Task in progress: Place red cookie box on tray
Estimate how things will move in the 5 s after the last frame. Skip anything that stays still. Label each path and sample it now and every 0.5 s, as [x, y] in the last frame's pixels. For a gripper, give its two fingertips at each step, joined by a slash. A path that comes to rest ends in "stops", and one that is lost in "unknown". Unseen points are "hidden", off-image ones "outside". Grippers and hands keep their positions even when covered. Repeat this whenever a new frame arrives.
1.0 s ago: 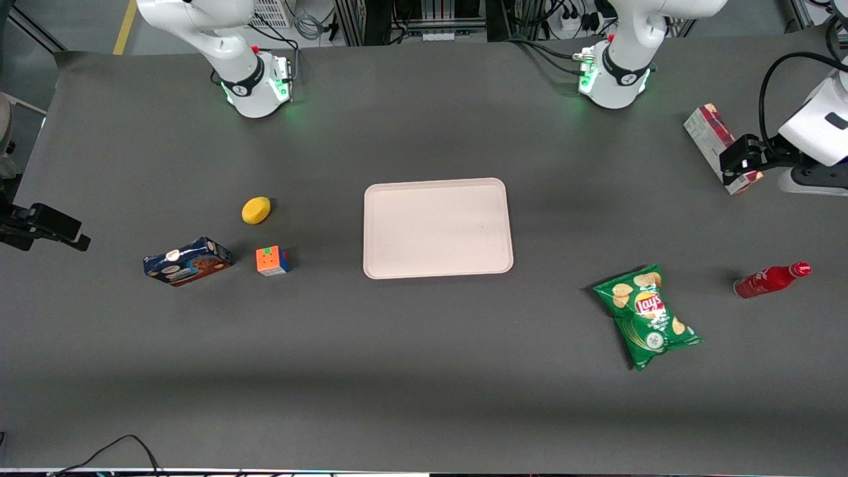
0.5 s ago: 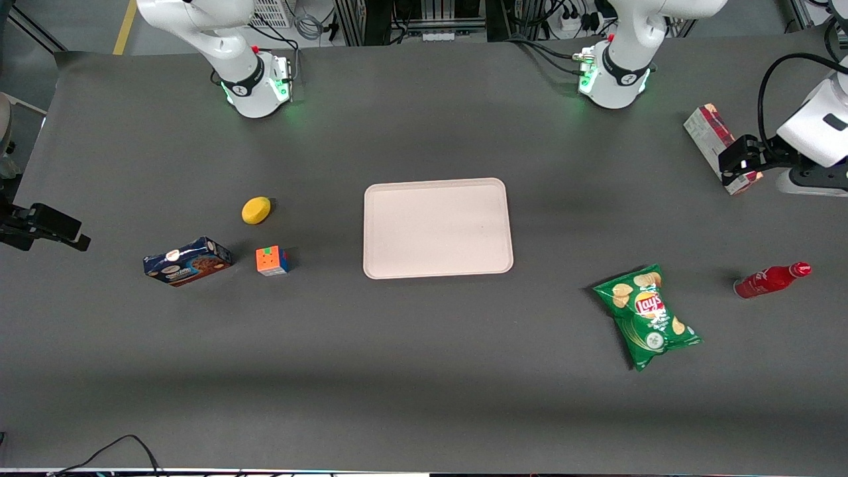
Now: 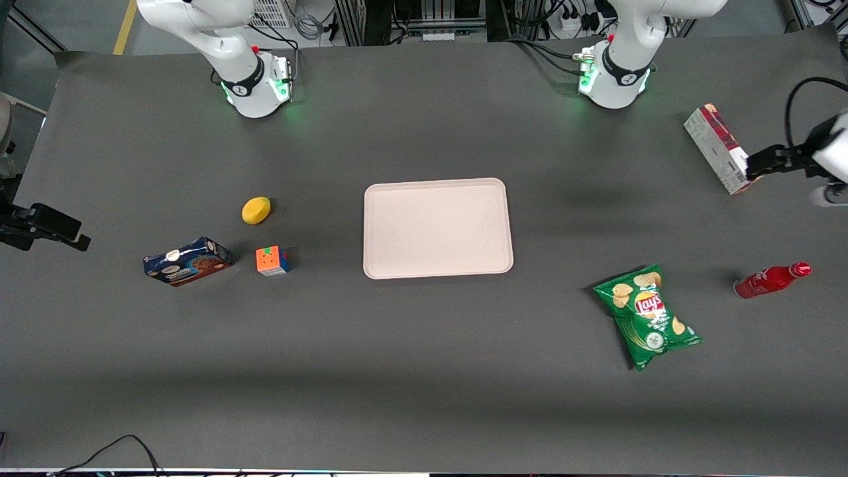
red and white cookie box: [722, 148] [722, 148] [722, 148] [722, 148] [722, 148] [722, 148] [724, 157] [701, 164] [636, 169] [569, 189] [502, 210]
right gripper: [749, 176]/[747, 160] [740, 159]/[740, 146] [731, 141]/[733, 132] [725, 137]/[729, 128] [720, 143]/[728, 133] [716, 150]/[727, 138] [716, 158]/[726, 150] [692, 164]/[703, 157] [629, 170]/[641, 164] [562, 192]/[576, 189] [495, 215]/[511, 214]

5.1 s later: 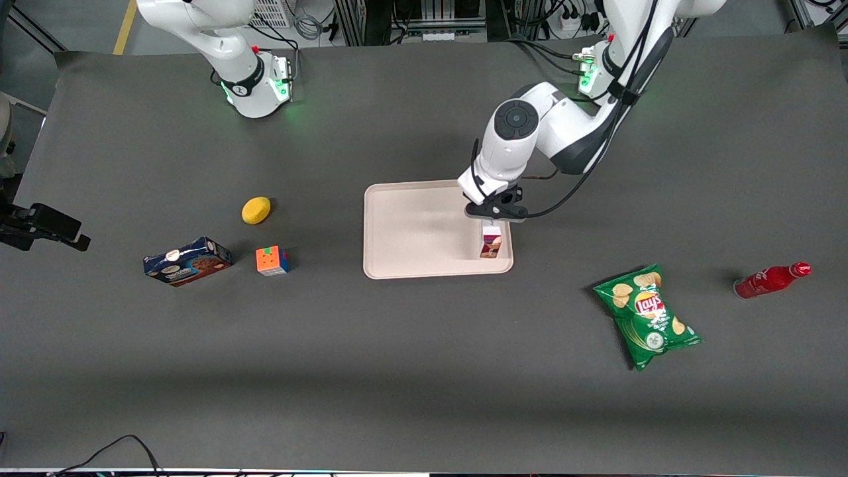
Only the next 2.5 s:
right gripper: [484, 219]/[500, 219] [485, 223]/[501, 223] [486, 227]/[502, 227] [509, 229]/[522, 226] [564, 229]/[570, 218] [604, 229]/[606, 212]

